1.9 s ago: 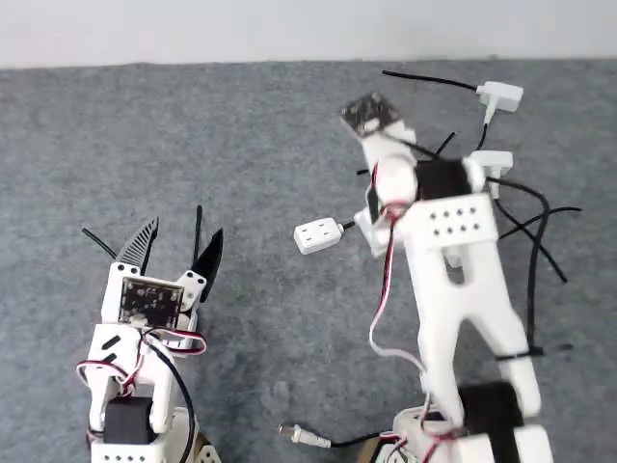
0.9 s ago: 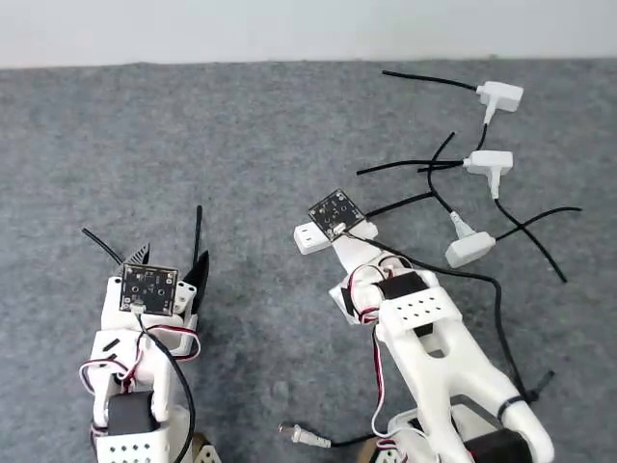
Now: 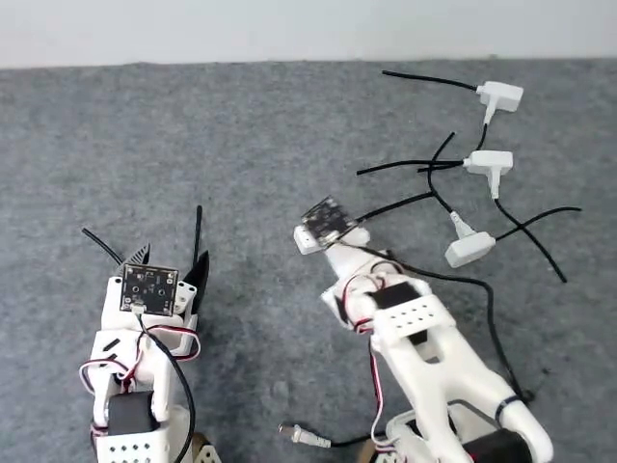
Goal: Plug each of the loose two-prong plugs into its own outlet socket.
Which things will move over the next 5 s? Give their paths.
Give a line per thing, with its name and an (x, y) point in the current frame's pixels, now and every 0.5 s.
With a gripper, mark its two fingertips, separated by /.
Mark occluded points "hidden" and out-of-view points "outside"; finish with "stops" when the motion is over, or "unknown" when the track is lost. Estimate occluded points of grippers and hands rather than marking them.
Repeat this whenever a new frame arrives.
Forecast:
right gripper: (340, 283)/(384, 253) (336, 284)/(383, 254) (330, 281)/(372, 251) (333, 278)/(377, 249) (336, 276)/(381, 247) (334, 277)/(379, 247) (331, 285)/(374, 253) (320, 319)/(356, 284) (308, 354)/(338, 315) (296, 426)/(308, 379) (294, 444)/(302, 395)

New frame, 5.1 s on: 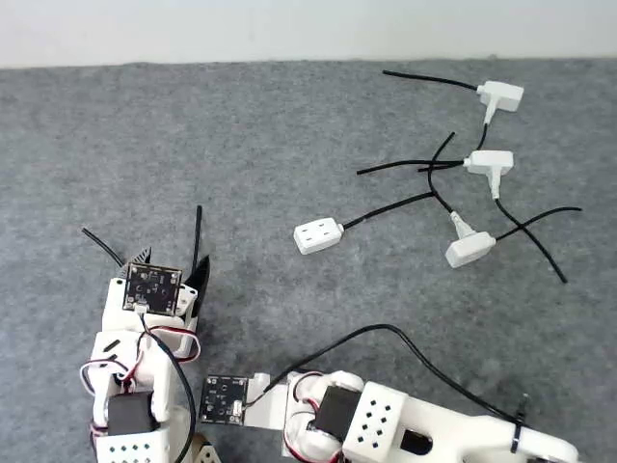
right gripper: (294, 445)/(302, 395) (298, 444)/(305, 395) (299, 445)/(306, 396) (301, 447)/(308, 400) (304, 452)/(311, 408) (305, 456)/(310, 411) (306, 460)/(308, 413) (304, 457)/(304, 410) (296, 450)/(297, 402) (293, 454)/(295, 401) (291, 457)/(293, 400)

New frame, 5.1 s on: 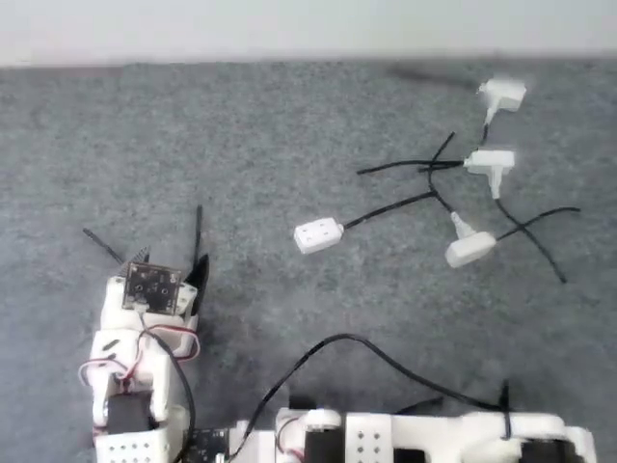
white two-prong plug with black cord: (334, 441) (334, 441) (334, 441) (334, 442) (335, 417) (338, 352) (341, 288) (333, 256) (307, 272) (290, 280) (287, 277)
left gripper: (148, 247)/(207, 254) (133, 245)/(192, 247) (117, 243)/(177, 240) (112, 242)/(173, 239) (116, 240)/(176, 239) (130, 238)/(190, 241) (144, 236)/(204, 242) (154, 236)/(213, 245) (164, 241)/(223, 254) (183, 246)/(242, 273) (185, 249)/(246, 274)
right gripper: (290, 458)/(292, 399) (295, 460)/(295, 409) (299, 461)/(298, 419) (300, 459)/(299, 433) (302, 431)/(302, 415) (306, 364)/(308, 350) (309, 297)/(314, 284) (301, 264)/(308, 250) (275, 280)/(282, 267) (259, 290)/(266, 276) (256, 287)/(263, 274)

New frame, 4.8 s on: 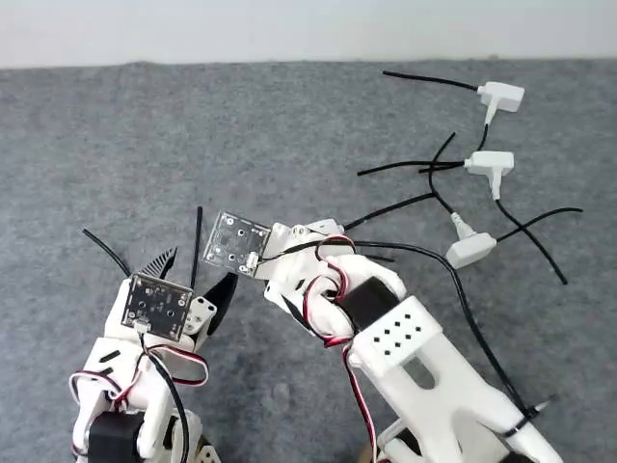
white two-prong plug with black cord: (287, 277) (287, 277) (282, 289) (274, 295) (265, 297) (264, 297) (264, 297) (265, 298) (292, 291) (314, 288) (315, 288)
left gripper: (177, 247)/(238, 271) (198, 252)/(257, 278) (185, 246)/(246, 272) (185, 243)/(245, 272) (192, 243)/(250, 276) (193, 247)/(251, 279) (196, 250)/(254, 285) (205, 255)/(262, 293) (194, 249)/(253, 281) (201, 252)/(256, 287) (167, 250)/(229, 257)
right gripper: (256, 287)/(263, 274) (256, 287)/(263, 274) (250, 301)/(256, 287) (247, 305)/(253, 292) (247, 305)/(252, 291) (247, 305)/(252, 291) (247, 305)/(252, 291) (248, 306)/(253, 292) (255, 301)/(261, 287) (264, 294)/(269, 281) (263, 295)/(269, 281)

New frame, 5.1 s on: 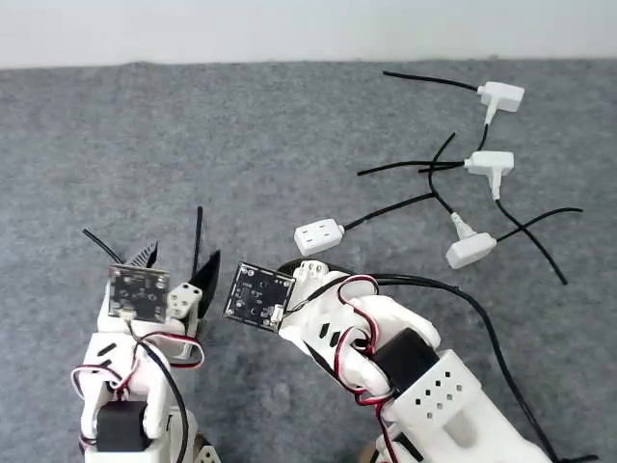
left gripper: (157, 241)/(220, 249) (178, 246)/(237, 267) (200, 251)/(254, 285) (209, 254)/(261, 293) (212, 255)/(263, 296) (214, 256)/(264, 298) (210, 255)/(261, 295) (199, 251)/(251, 283) (200, 250)/(252, 282) (211, 251)/(263, 292) (215, 251)/(266, 294)

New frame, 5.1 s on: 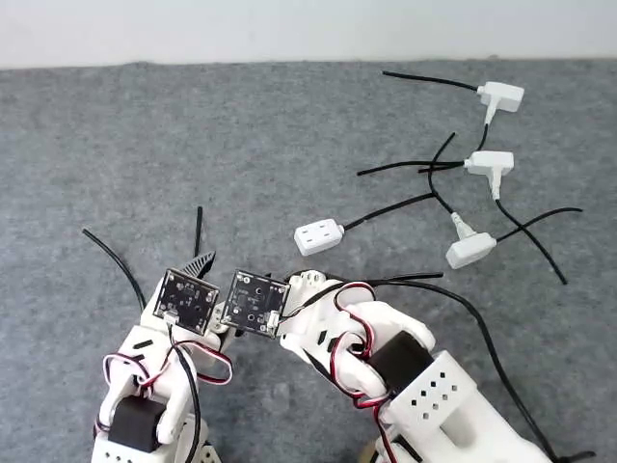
white two-prong plug with black cord: (313, 296) (313, 296) (323, 288) (324, 288) (325, 288) (326, 287) (331, 270) (335, 241) (338, 209) stops
left gripper: (216, 251)/(266, 294) (208, 254)/(258, 292) (209, 253)/(261, 293) (217, 254)/(267, 298) (224, 256)/(273, 303) (239, 263)/(282, 312) (195, 252)/(249, 271) (166, 248)/(224, 255) (144, 246)/(203, 248) stops
right gripper: (262, 305)/(267, 291) (262, 305)/(267, 291) (272, 295)/(278, 282) (273, 295)/(279, 282) (274, 295)/(279, 282) (275, 294)/(280, 281) (284, 279)/(293, 267) (295, 250)/(305, 240) (306, 218)/(317, 210) (307, 221)/(318, 213) (308, 225)/(318, 215)

